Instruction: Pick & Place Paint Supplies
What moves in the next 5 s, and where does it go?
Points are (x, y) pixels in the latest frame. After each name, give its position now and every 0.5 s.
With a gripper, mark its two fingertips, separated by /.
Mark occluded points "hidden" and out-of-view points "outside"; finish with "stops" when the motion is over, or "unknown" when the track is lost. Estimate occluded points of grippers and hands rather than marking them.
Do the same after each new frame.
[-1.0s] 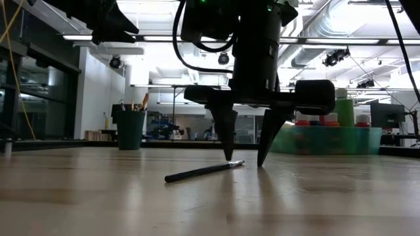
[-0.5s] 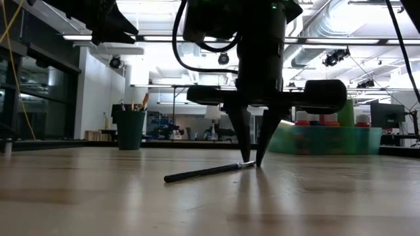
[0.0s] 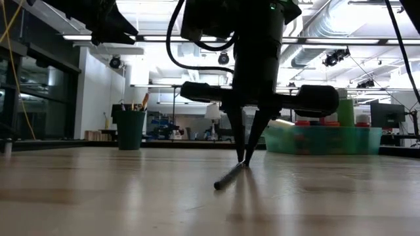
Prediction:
black-handled paintbrush: (232, 174) (216, 88) (198, 18) (191, 10) (189, 13) (186, 25) (180, 50) (144, 73) (131, 87) (131, 99) (131, 110)
robot's left gripper: (135, 42)/(138, 33) (139, 39)/(142, 29) (167, 28)/(167, 10) (187, 22)/outside (192, 19)/outside (191, 9)/(191, 7) (187, 37)/(187, 37) (151, 61)/(152, 61) (137, 75)/(138, 75) (131, 88)/(139, 88) (140, 70)/(153, 66)
robot's right gripper: (240, 168)/(240, 168) (217, 82)/(217, 82) outside outside outside outside outside/(196, 11) (199, 3)/(207, 26) (199, 3)/(206, 26) (200, 5)/(207, 27) (220, 13)/(228, 31)

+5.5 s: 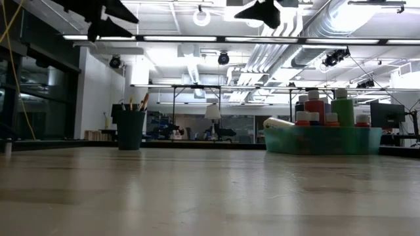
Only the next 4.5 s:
robot's left gripper: (134, 37)/(141, 25) (111, 31)/(112, 16) (100, 42)/(93, 22) (101, 41)/(95, 23) (100, 50)/(97, 31) (106, 48)/(98, 29) (115, 67)/(107, 50) (113, 68)/(102, 52) stops
robot's right gripper: outside/(233, 15) (255, 35)/(269, 62) (278, 25)/(282, 60) (308, 14)/(300, 48) (333, 24)/(322, 56) (333, 35)/(320, 64) (330, 38)/(319, 67) (324, 50)/(318, 76) stops

